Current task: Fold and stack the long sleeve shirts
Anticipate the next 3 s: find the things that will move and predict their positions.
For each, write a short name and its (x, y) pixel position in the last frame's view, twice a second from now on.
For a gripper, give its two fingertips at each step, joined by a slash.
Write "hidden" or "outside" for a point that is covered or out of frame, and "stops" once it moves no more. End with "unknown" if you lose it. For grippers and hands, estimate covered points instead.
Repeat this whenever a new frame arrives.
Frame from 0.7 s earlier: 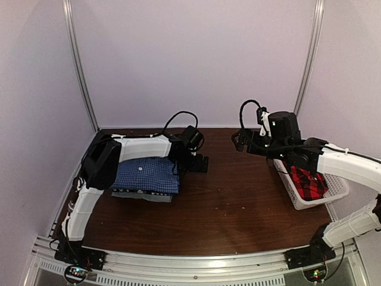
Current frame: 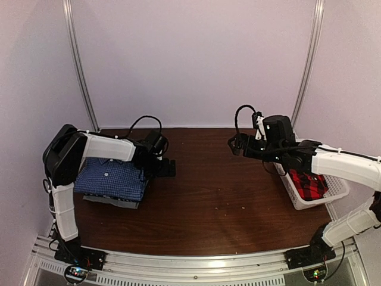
stack of folded shirts with blue checked top: (113, 177) (96, 179) stops
robot's left gripper: (154, 175)/(175, 173) (135, 176)/(155, 172) (139, 169)/(159, 167) (161, 145)/(181, 145) (154, 121)/(174, 121) (146, 128)/(167, 129) (145, 128)/(166, 128)
robot's right gripper: (229, 142)/(250, 146) (226, 144)/(247, 148) (227, 146)/(248, 150) (229, 143)/(250, 148) (238, 128)/(259, 133) (243, 121)/(264, 126) (245, 121)/(266, 126)

